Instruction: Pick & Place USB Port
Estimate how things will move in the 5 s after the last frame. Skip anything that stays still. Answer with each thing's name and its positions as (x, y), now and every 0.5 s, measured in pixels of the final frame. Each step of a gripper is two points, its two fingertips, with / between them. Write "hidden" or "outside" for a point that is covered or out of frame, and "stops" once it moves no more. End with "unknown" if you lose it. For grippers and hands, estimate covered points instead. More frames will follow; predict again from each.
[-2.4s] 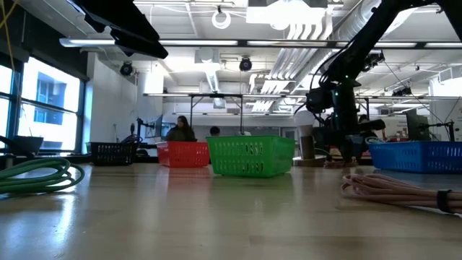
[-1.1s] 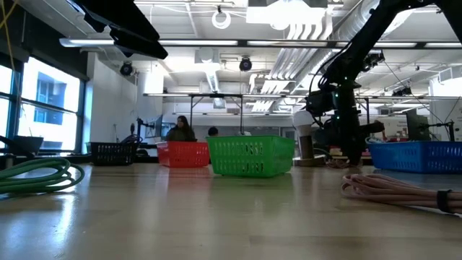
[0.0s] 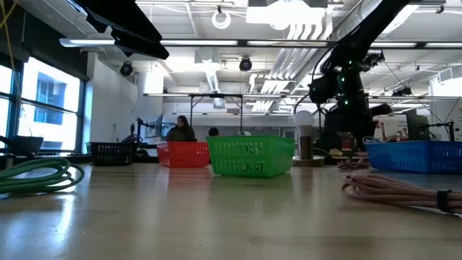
thin pink coiled cable: (354, 164) (354, 164) (354, 164) (354, 164) (354, 164) (353, 164) (350, 163) (347, 162) (331, 142) (292, 87) (264, 40)
robot's left gripper: (166, 55)/(159, 41) (166, 55)/(159, 41) (166, 55)/(159, 41) (166, 55)/(159, 42) (167, 55)/(160, 44) (175, 48)/(171, 39) (176, 47)/(171, 37) (175, 48)/(170, 37) (174, 50)/(170, 40) (174, 52)/(173, 43) (193, 22)/(195, 14)
robot's right gripper: (370, 150)/(370, 150) (357, 125)/(357, 125) (338, 118)/(340, 118) (338, 118)/(333, 116) (354, 146)/(346, 143) (355, 158)/(346, 154) (358, 175)/(350, 171) (334, 164)/(333, 164) (323, 142)/(323, 142) (275, 46)/(275, 46) outside

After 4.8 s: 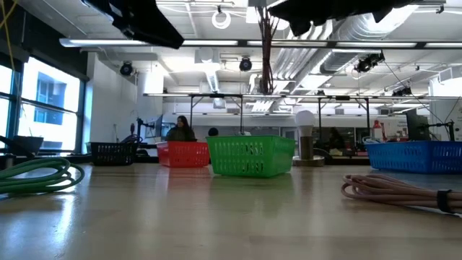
thin pink coiled cable: (267, 49) (263, 34) (261, 25) (259, 34) (254, 41) (208, 68) (185, 116) (187, 137) (187, 143) (185, 150) (185, 150)
robot's left gripper: (178, 45)/(181, 41) (214, 10)/outside (251, 15)/(250, 0) (268, 23)/(269, 16) (260, 44)/(260, 44) (204, 70)/(204, 70) (183, 116)/(184, 116) (189, 140)/(190, 140) (186, 142)/(192, 141) (189, 127)/(201, 122) (210, 73)/(208, 66)
robot's right gripper: (270, 12)/(270, 12) outside outside outside outside outside outside/(287, 9) (296, 6)/(290, 17) (299, 4)/(292, 16) (301, 9)/(294, 21) (316, 2)/(302, 18)

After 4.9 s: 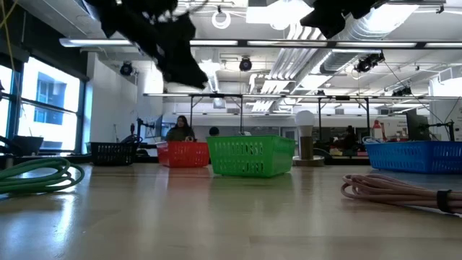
pink cable with black strap: (409, 194) (409, 194) (409, 194) (409, 194) (409, 194) (409, 194) (408, 193) (403, 192) (385, 169) (341, 65) (325, 30)
robot's left gripper: (202, 88)/(204, 81) (241, 21)/(228, 19) (215, 57)/(212, 62) (195, 72)/(193, 77) (147, 81)/(145, 90) (154, 78)/(152, 86) (157, 77)/(155, 85) (158, 78)/(158, 85) (148, 101)/(145, 106) (186, 83)/(179, 80) outside
robot's right gripper: (312, 8)/(300, 22) outside (362, 30)/(344, 60) (443, 86)/(410, 118) outside/(425, 160) outside/(441, 173) outside/(460, 231) (427, 223)/(425, 223) (392, 201)/(391, 201) (314, 57)/(314, 57) outside

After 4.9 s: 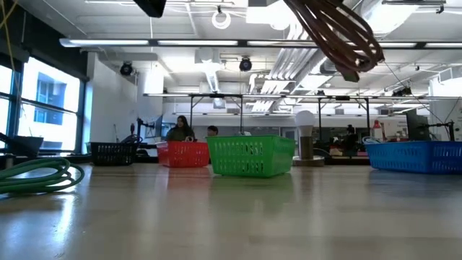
thin pink coiled cable: (185, 150) (185, 150) (185, 150) (185, 150) (185, 150) (184, 151) (180, 152) (165, 152) stops
pink cable with black strap: (328, 30) (313, 27) (302, 27) (232, 54) (188, 82) (184, 113) (178, 140) (170, 145) stops
red plastic basket: (183, 155) (183, 155) (183, 155) (183, 155) (183, 155) (183, 155) (178, 154) (162, 154) stops
robot's left gripper: outside outside outside (216, 33)/(217, 33) (192, 56)/(193, 57) (180, 99)/(181, 100) (173, 123)/(174, 126) (166, 121)/(170, 132) (156, 77)/(157, 79) (60, 92)/(66, 71) outside/(6, 147)
robot's right gripper: outside outside outside outside/(254, 2) (257, 23)/(258, 29) (262, 52)/(264, 52) (255, 66)/(258, 67) (258, 61)/(260, 63) (264, 65)/(265, 67) (273, 58)/(273, 63) (278, 45)/(275, 51)

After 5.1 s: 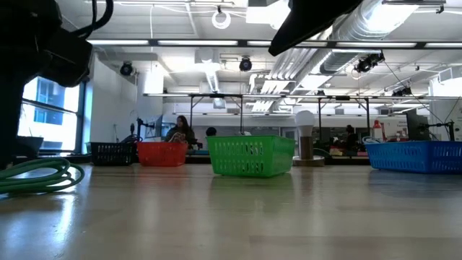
green coiled cable: (38, 177) (46, 175) (66, 166) hidden hidden hidden (224, 45) (260, 91) (260, 111) (261, 126) (260, 135)
robot's left gripper: outside/(8, 156) (16, 191)/(27, 184) (111, 129)/(112, 129) outside outside outside outside (121, 22)/(108, 8) (118, 25)/(105, 12) (112, 27)/(98, 13) (109, 29)/(94, 15)
robot's right gripper: (277, 45)/(274, 51) (275, 46)/(272, 50) outside outside outside outside outside (253, 66)/(253, 65) (253, 67)/(253, 67) (260, 87)/(265, 87) (256, 82)/(265, 78)

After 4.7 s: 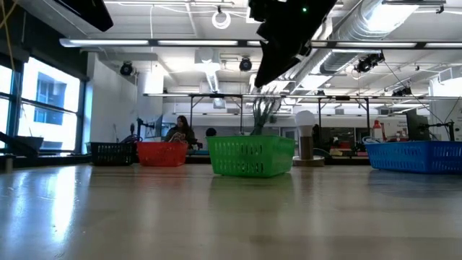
green coiled cable: (261, 131) (259, 137) (256, 143) (254, 148) stops
robot's left gripper: (110, 28)/(94, 13) (77, 47)/(61, 37) outside outside outside outside outside outside outside outside outside
robot's right gripper: (258, 85)/(264, 83) (261, 87)/(268, 84) (268, 92)/(274, 91) (254, 83)/(259, 84) (249, 106)/(252, 106) (233, 94)/(232, 96) outside outside outside outside outside

